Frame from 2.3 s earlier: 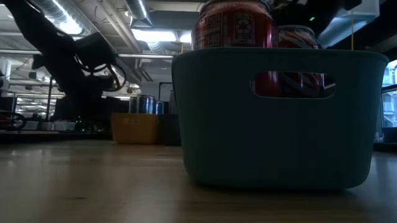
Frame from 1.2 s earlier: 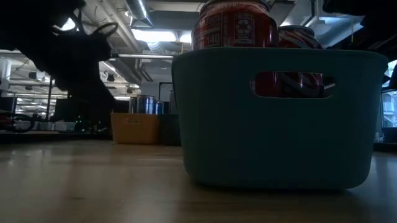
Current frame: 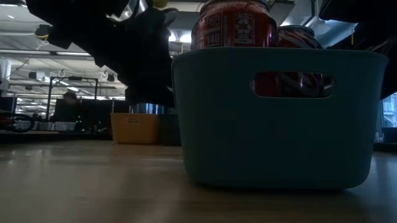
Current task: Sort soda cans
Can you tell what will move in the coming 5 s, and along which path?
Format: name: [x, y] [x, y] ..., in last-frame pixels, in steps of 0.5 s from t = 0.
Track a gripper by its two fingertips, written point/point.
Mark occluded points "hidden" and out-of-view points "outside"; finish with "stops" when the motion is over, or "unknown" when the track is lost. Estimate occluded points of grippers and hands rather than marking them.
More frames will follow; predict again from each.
green basket of red soda cans: [280, 116] [258, 119] [226, 122] [209, 125] [207, 126] [207, 126] [209, 126] [223, 127] [239, 128] [241, 129] [242, 130]
left gripper: [194, 111]/[189, 114] [195, 121]/[190, 123] [190, 117]/[186, 120] [187, 114]/[183, 117] [180, 107]/[177, 109] [152, 102]/[148, 106] [145, 118]/[141, 124] [176, 131]/[172, 136] [192, 120]/[189, 123] [204, 122]/[200, 126] [217, 127]/[213, 131]
right gripper: [318, 104]/[322, 107] [314, 105]/[319, 108] [306, 102]/[310, 106] [293, 100]/[297, 105] [288, 103]/[293, 110] [290, 103]/[296, 112] [291, 104]/[297, 113] [291, 105]/[297, 113] [291, 117]/[295, 123] [285, 136]/[289, 139] [276, 136]/[282, 139]

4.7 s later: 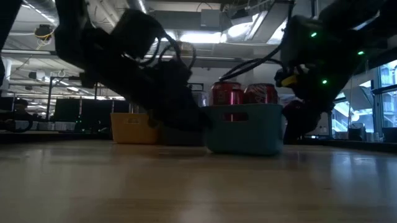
left gripper: [212, 125]/[208, 129] [221, 128]/[217, 133] [221, 121]/[216, 126] [200, 115]/[195, 120] [179, 109]/[173, 113] [163, 103]/[155, 108] [163, 103]/[156, 108] [162, 94]/[155, 100] [155, 52]/[149, 58] [133, 38]/[107, 55] [114, 37]/[87, 66]
right gripper: [282, 141]/[286, 143] [273, 133]/[279, 137] [279, 122]/[283, 135] [268, 127]/[275, 137] [257, 132]/[268, 140] [247, 136]/[261, 142] [241, 136]/[255, 141] [244, 126]/[255, 133] [258, 72]/[259, 92] [288, 39]/[283, 55] [301, 50]/[307, 56]

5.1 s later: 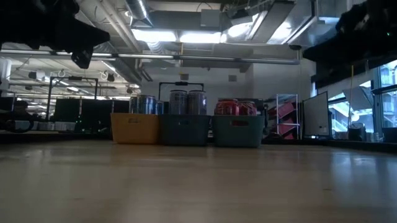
left gripper: [110, 37]/[85, 69] [101, 42]/[80, 74] [103, 47]/[79, 74] [106, 52]/[79, 74] stops
right gripper: [302, 55]/[312, 58] [306, 63]/[311, 79] stops

